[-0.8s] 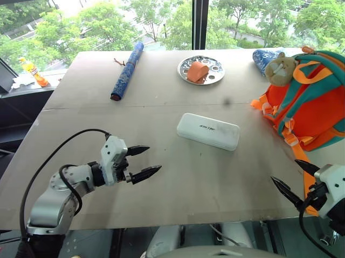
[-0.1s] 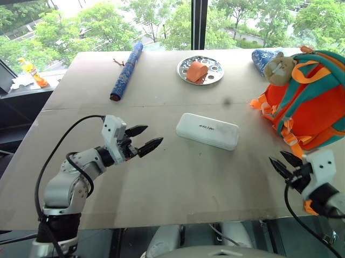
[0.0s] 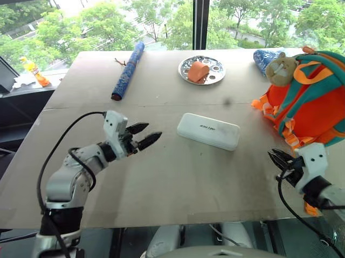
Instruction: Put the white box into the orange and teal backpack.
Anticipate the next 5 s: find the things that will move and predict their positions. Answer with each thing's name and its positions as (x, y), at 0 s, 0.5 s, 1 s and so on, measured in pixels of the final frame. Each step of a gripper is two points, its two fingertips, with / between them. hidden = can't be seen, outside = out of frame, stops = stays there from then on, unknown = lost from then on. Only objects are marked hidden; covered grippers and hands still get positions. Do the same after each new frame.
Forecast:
white box: (208, 132) (208, 132) (203, 132) (189, 138) (190, 140) (182, 144) (181, 151) (185, 141) (192, 127) (195, 120) (184, 108)
orange and teal backpack: (309, 101) (309, 101) (309, 101) (309, 101) (309, 101) (309, 101) (309, 101) (309, 101) (308, 100) (308, 99) (282, 114)
tan plush zipper charm: (281, 70) (281, 70) (274, 68) (270, 67) (271, 67) (272, 68) (275, 69) (277, 69) (276, 68) (277, 64) (240, 107)
left gripper: (149, 124)/(162, 132) (171, 117)/(170, 120) (176, 125)/(175, 128) (161, 141)/(160, 144) (155, 141)/(153, 144) (166, 142)/(163, 145) (173, 147)/(170, 150) (177, 138)/(174, 141) (184, 124)/(181, 128) (187, 118)/(184, 122) (175, 108)/(172, 112)
right gripper: (267, 152)/(272, 149) (253, 140)/(256, 138) (231, 131)/(233, 128) (217, 131)/(220, 128) (218, 127)/(220, 125) (210, 132)/(213, 129) (208, 133)/(211, 130) (227, 130)/(244, 121) (261, 112)/(288, 101) (272, 90)/(296, 86) (254, 136)/(264, 134)

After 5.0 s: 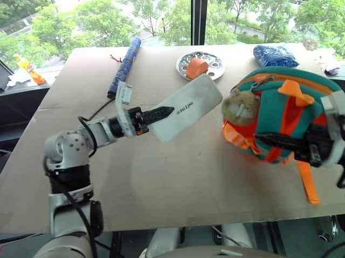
white box: (184, 108) (211, 113) (250, 118) hidden hidden hidden hidden hidden hidden hidden hidden
orange and teal backpack: (282, 114) (288, 123) (289, 130) (289, 132) (287, 132) (285, 129) (282, 123) (277, 116) (286, 113) (295, 119) (292, 119)
tan plush zipper charm: (240, 107) (248, 120) (245, 126) (254, 133) (248, 128) (251, 124) (246, 113) (219, 124) (224, 145) (226, 136) (224, 134)
left gripper: (175, 108)/(172, 112) (201, 113)/(198, 105) (243, 120)/(239, 104) (292, 119)/(290, 109) (246, 94)/(243, 92) (242, 117)/(238, 109) (242, 124)/(238, 117) (216, 131)/(213, 129) (222, 150)/(220, 147) (205, 144)/(195, 128) (174, 147)/(159, 134)
right gripper: (254, 136)/(264, 134) (264, 143)/(273, 142) (260, 149)/(268, 148) (259, 151)/(267, 149) (264, 149)/(272, 149) (266, 144)/(273, 143) (270, 131)/(277, 130) (288, 121)/(294, 120) (307, 106)/(312, 105) (294, 153)/(321, 141) (287, 198)/(309, 180)

